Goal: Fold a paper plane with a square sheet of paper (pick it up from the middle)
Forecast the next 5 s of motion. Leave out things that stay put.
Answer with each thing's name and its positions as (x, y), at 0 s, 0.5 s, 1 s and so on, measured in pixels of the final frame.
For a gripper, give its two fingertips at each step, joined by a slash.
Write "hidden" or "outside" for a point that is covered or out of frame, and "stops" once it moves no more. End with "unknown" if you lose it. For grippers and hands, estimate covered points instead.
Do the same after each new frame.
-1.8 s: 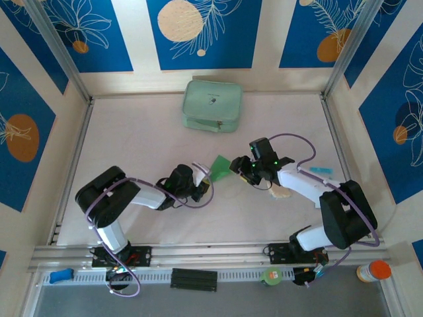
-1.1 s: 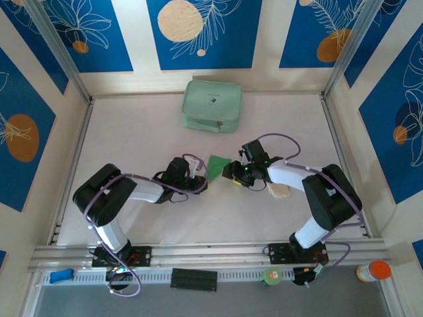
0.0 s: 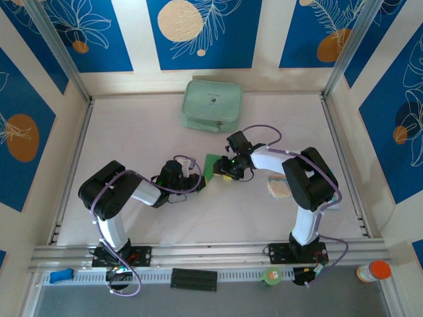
robot's right gripper: (216, 174)/(225, 176) (214, 174)/(224, 177) (213, 173)/(223, 176) (207, 167)/(213, 168) (204, 167)/(208, 169) (202, 167)/(206, 168) (208, 164)/(215, 166) (208, 163)/(221, 165) (209, 166)/(221, 167) stops

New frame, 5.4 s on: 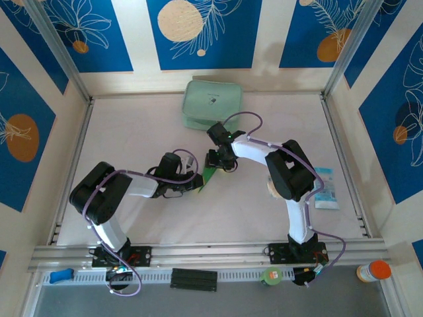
robot's right gripper: (212, 167)/(222, 168) (212, 167)/(222, 168) (212, 166)/(222, 167) (217, 164)/(228, 166) (208, 169)/(211, 169) (202, 169)/(205, 170) (202, 170)/(205, 171) stops

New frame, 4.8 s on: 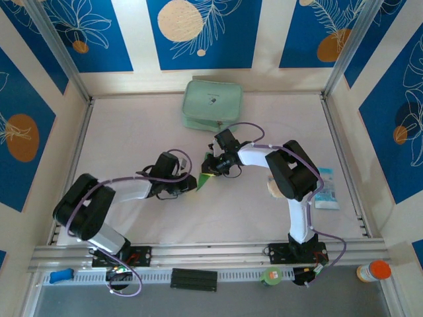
robot's left gripper: (193, 187)/(197, 186) (203, 180)/(205, 180) (203, 184)/(204, 183) (202, 184)/(202, 184) (201, 186)/(201, 186) (195, 193)/(195, 193) (199, 181)/(199, 181) (199, 184)/(199, 183) (198, 184)/(198, 184) (198, 184)/(198, 184) (201, 179)/(201, 179)
robot's right gripper: (204, 172)/(206, 173) (204, 172)/(206, 172) (204, 172)/(206, 172) (204, 172)/(206, 172) (204, 172)/(206, 172) (203, 172)/(205, 173) (202, 173)/(204, 173) (201, 174)/(203, 174) (209, 164)/(212, 165) stops

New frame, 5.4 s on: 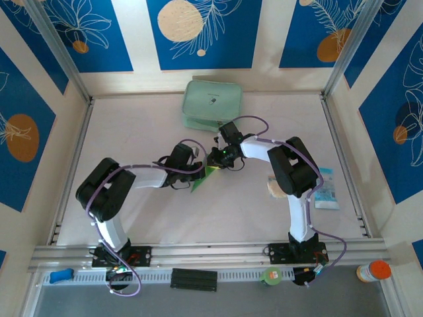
green paper plane: (205, 170) (204, 170) (202, 170) (206, 167) (206, 171) (202, 173) (202, 174) (204, 176) (205, 178) (207, 179) (209, 179)
robot's left gripper: (204, 173)/(204, 173) (202, 173)/(202, 173) (201, 173)/(201, 173) (201, 173)/(201, 173) (202, 175)/(203, 174) (163, 165)/(182, 160) (146, 170)/(168, 165) (148, 171)/(170, 166) (156, 172)/(176, 166) (180, 180)/(190, 176) (198, 178)/(202, 176)
robot's right gripper: (209, 166)/(211, 166) (209, 165)/(210, 165) (210, 170)/(211, 170) (228, 157)/(228, 157) (220, 158)/(221, 159) (210, 169)/(222, 172) (205, 168)/(219, 172) (213, 170)/(220, 172) (217, 172)/(217, 172) (219, 175)/(219, 175) (218, 175)/(218, 175)

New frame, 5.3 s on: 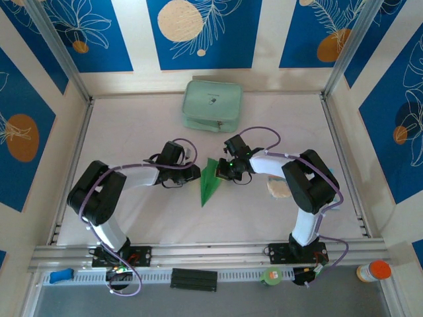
green paper plane: (210, 180) (210, 178) (205, 176) (201, 176) stops
robot's left gripper: (197, 177)/(200, 175) (203, 177)/(204, 176) (192, 173)/(192, 173) (181, 179)/(184, 178) (182, 180)/(187, 178) (190, 186)/(196, 184) (192, 186)/(198, 184) (198, 186)/(205, 185) (198, 189)/(206, 188) (197, 189)/(202, 188) (192, 185)/(194, 185)
robot's right gripper: (219, 176)/(219, 176) (219, 175)/(219, 175) (218, 172)/(218, 172) (217, 175)/(217, 175) (214, 174)/(214, 174) (214, 175)/(214, 175) (214, 175)/(214, 175) (214, 175)/(214, 175) (213, 175)/(213, 175) (211, 173)/(215, 175) (224, 164)/(235, 169)

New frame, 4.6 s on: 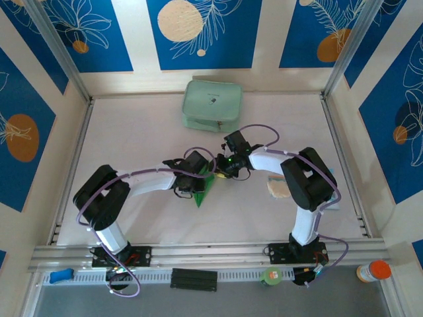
green paper plane: (202, 180) (199, 178) (196, 178) (196, 179) (194, 171) (192, 159) (194, 149) (196, 146) stops
robot's left gripper: (197, 188)/(201, 188) (191, 184)/(192, 185) (190, 185)/(194, 186) (189, 186)/(196, 187) (189, 183)/(193, 183) (188, 161)/(190, 161) (190, 157)/(194, 158) (189, 155)/(196, 155) (188, 154)/(196, 154) (186, 143)/(196, 141) (128, 142)/(153, 135)
robot's right gripper: (211, 171)/(218, 173) (227, 163)/(239, 168) (231, 162)/(242, 168) (231, 162)/(242, 168) (232, 163)/(243, 168) (235, 162)/(246, 167) (236, 162)/(247, 168) (236, 162)/(248, 167) (237, 162)/(248, 168) (238, 162)/(250, 168) (264, 131)/(287, 138)

